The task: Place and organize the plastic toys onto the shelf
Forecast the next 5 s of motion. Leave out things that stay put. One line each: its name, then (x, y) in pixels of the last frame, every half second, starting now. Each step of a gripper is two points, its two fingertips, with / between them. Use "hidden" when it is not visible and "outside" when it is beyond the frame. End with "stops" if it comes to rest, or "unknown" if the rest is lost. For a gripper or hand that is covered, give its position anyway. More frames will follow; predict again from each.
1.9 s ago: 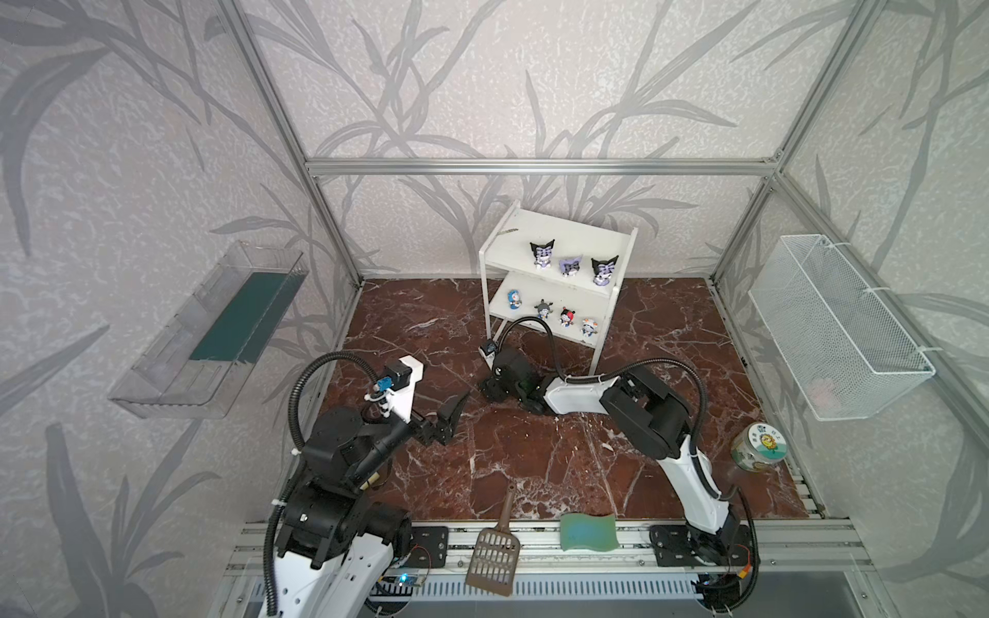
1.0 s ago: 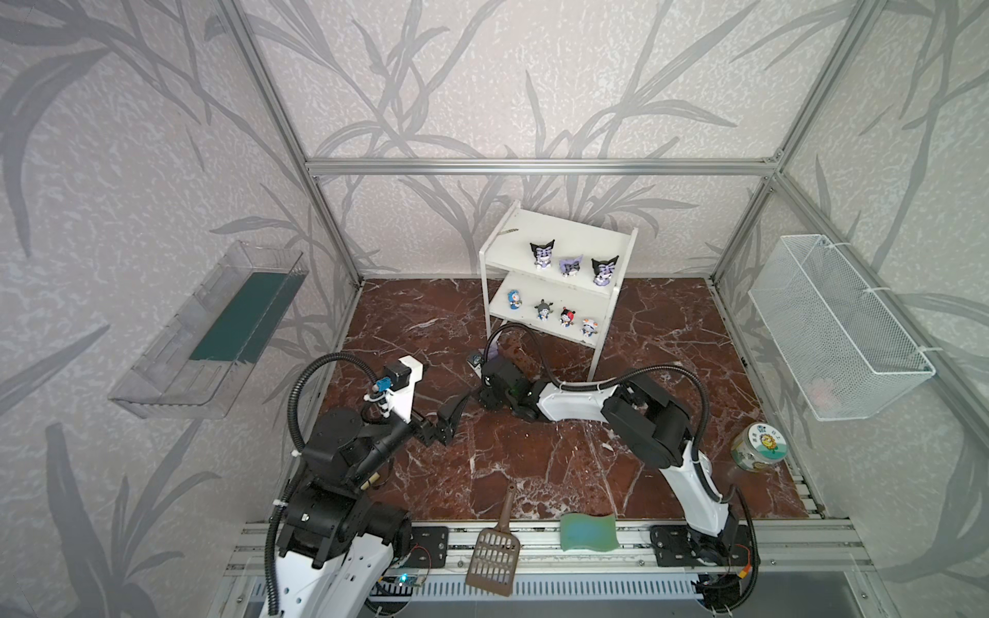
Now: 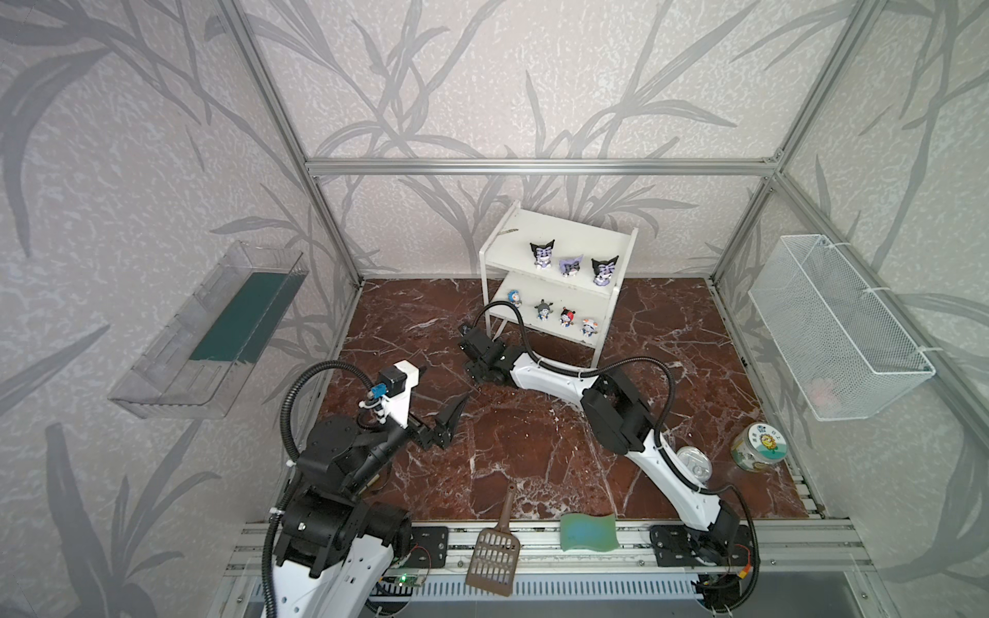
small purple toy figurine: hidden hidden hidden (526, 411) (553, 411) (547, 439) (552, 443) (553, 442) (535, 436) stops
robot's left gripper: (429, 367)/(467, 395) (429, 368)/(467, 396) (431, 369)/(468, 398) (463, 380)/(487, 421) (524, 398)/(534, 448) (545, 407)/(549, 449) (550, 428)/(550, 455) (549, 427)/(549, 444) (527, 425)/(528, 442) stops
robot's right gripper: (472, 361)/(494, 346) (484, 356)/(495, 350) (489, 400)/(499, 391) (531, 408)/(538, 399) (553, 419)/(551, 415) (552, 449)/(545, 442) (554, 452)/(546, 445) (558, 460)/(545, 443) (541, 492)/(540, 453) (526, 465)/(534, 429) (521, 453)/(528, 429)

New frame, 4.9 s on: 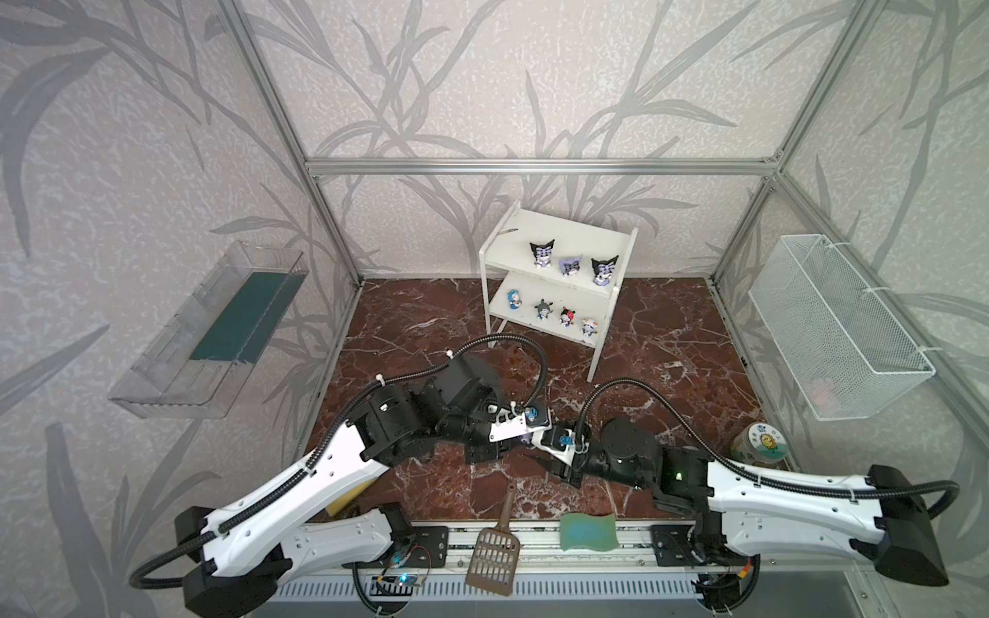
small purple toy figurine: (529, 437) (529, 436) (535, 429) (552, 411) (557, 411) (552, 380) (537, 331) (520, 278) (510, 247) stops
robot's left gripper: (522, 428)/(523, 444) (524, 425)/(526, 442) (523, 409)/(530, 455) (544, 391)/(554, 432) (558, 405)/(561, 425) (556, 386)/(559, 400) (512, 280)/(519, 292) (505, 250)/(511, 260) (509, 243)/(515, 253) (508, 237)/(517, 252) (500, 224)/(522, 257)
robot's right gripper: (522, 453)/(529, 430) (522, 444)/(527, 428) (533, 433)/(537, 422) (549, 429)/(552, 419) (553, 428)/(555, 418) (552, 434)/(558, 406) (571, 439)/(588, 396) (581, 436)/(602, 393) (585, 433)/(607, 390) (587, 433)/(608, 390) (590, 426)/(614, 387)

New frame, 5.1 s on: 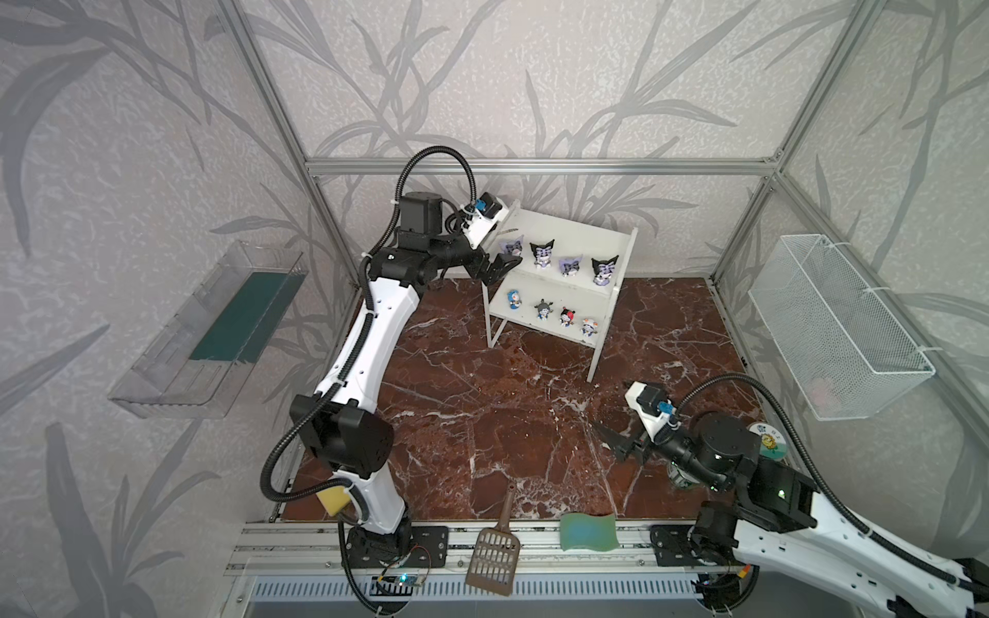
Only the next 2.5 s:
robot's left gripper: (495, 226)/(518, 259) (421, 304)/(463, 317) (378, 368)/(419, 362) (388, 368)/(427, 362) (391, 361)/(429, 356) (382, 365)/(417, 357)
robot's right gripper: (591, 416)/(620, 380) (652, 377)/(696, 380) (638, 365)/(676, 362) stops

